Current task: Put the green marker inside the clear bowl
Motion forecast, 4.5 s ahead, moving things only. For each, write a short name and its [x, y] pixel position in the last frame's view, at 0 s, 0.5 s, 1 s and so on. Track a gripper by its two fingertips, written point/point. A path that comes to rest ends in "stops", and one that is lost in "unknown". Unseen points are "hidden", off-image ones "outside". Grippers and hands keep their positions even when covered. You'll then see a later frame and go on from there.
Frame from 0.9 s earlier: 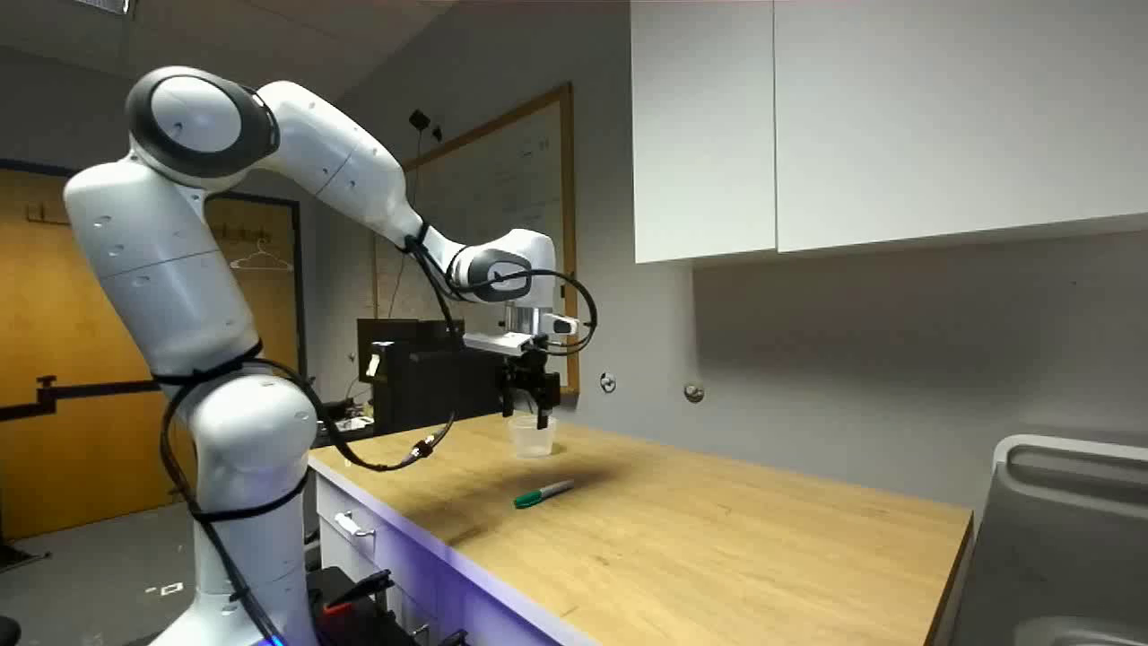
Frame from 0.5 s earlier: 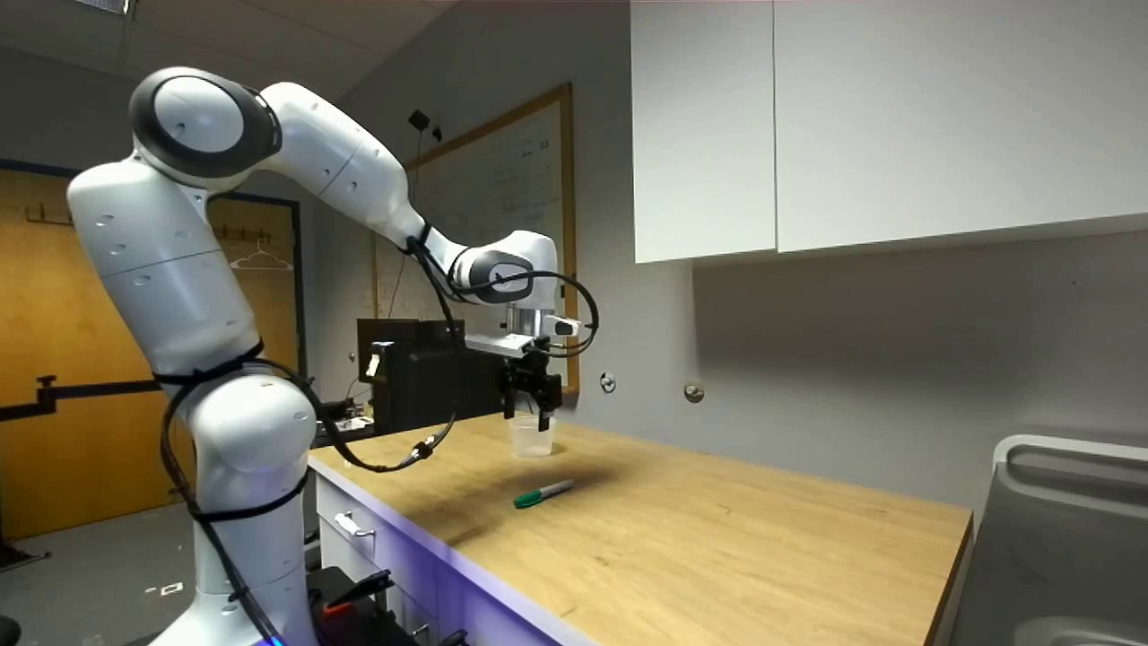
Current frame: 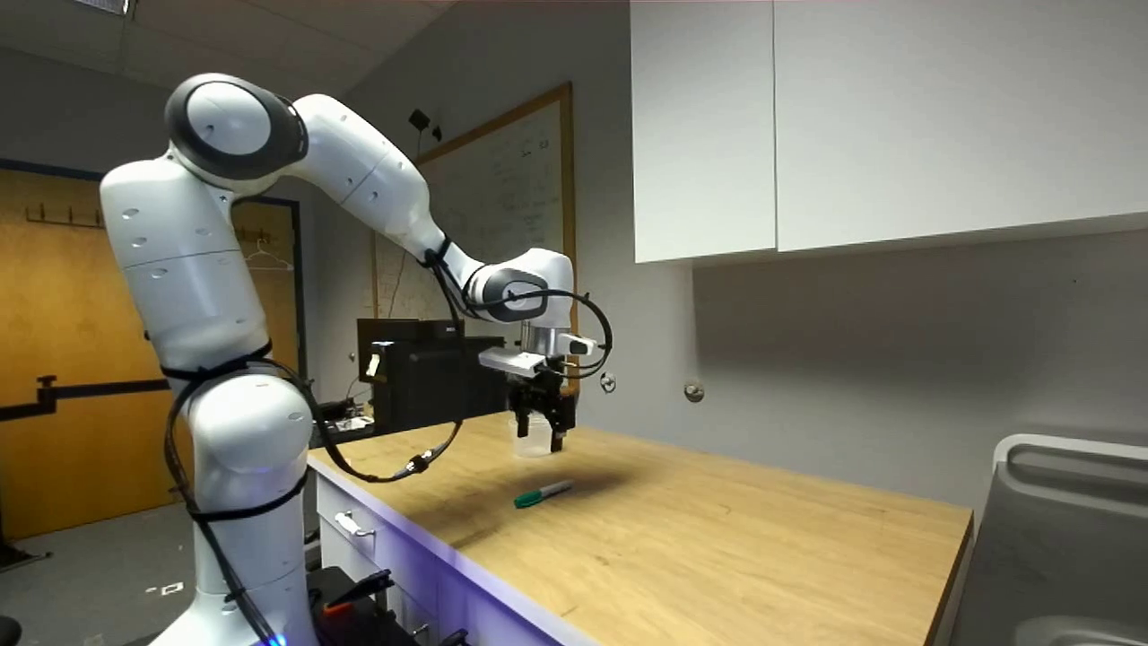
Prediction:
green marker: [543, 493] [543, 493] [543, 493] [545, 493] [553, 489] [565, 430] [555, 384] [537, 368] [533, 385] [540, 398]
gripper: [555, 449]/[524, 436] [563, 473]/[531, 458] [573, 490]/[542, 474] [569, 495]/[555, 488] [571, 492]/[565, 489] [583, 432]/[579, 429] [578, 368]/[574, 365] [553, 357]/[549, 355] [549, 378]/[545, 375] [556, 396]/[552, 394]

